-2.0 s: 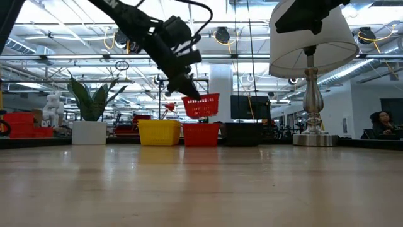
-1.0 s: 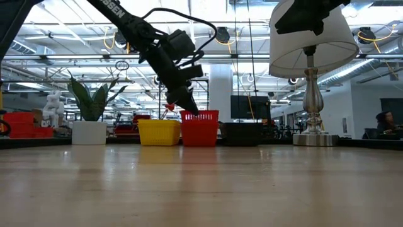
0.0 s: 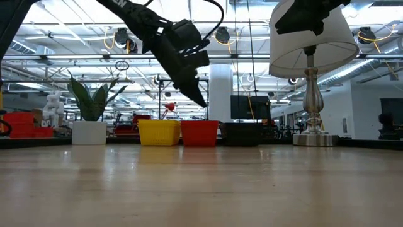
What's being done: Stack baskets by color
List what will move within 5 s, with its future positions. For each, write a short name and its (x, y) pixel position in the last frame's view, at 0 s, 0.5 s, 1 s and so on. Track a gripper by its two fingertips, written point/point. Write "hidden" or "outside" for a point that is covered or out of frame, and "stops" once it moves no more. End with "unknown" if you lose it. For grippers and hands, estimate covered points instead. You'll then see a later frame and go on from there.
robot's left gripper: (205, 107)/(206, 107) (192, 123)/(192, 123) (194, 130)/(194, 130) (199, 126)/(199, 126) (194, 100)/(194, 100) (170, 28)/(170, 28) (143, 14)/(143, 14) (131, 20)/(131, 19) (137, 30)/(137, 29) (143, 32)/(143, 30) (145, 34)/(145, 34)
robot's right gripper: (275, 27)/(277, 31) (276, 27)/(278, 32) (275, 27)/(278, 32) (275, 27)/(278, 32) (275, 23)/(277, 30) (273, 10)/(273, 11) outside outside (289, 16)/(289, 16) (310, 38)/(310, 38) (313, 37)/(313, 37)

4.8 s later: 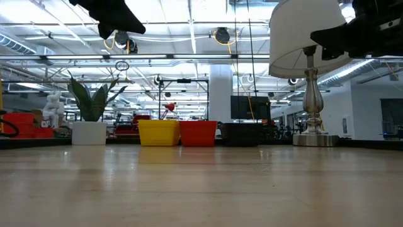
robot's left gripper: (146, 31)/(146, 31) (145, 35)/(145, 34) (143, 34)/(143, 34) (135, 39)/(135, 39) (116, 53)/(116, 53) (98, 65)/(98, 65) (86, 72)/(86, 71) (94, 59)/(93, 59) (100, 63)/(100, 63) (98, 53)/(98, 53) (98, 55)/(97, 54)
robot's right gripper: (312, 35)/(312, 35) (313, 41)/(313, 41) (317, 38)/(317, 38) (320, 55)/(320, 55) (314, 57)/(314, 57) (314, 51)/(314, 51) stops

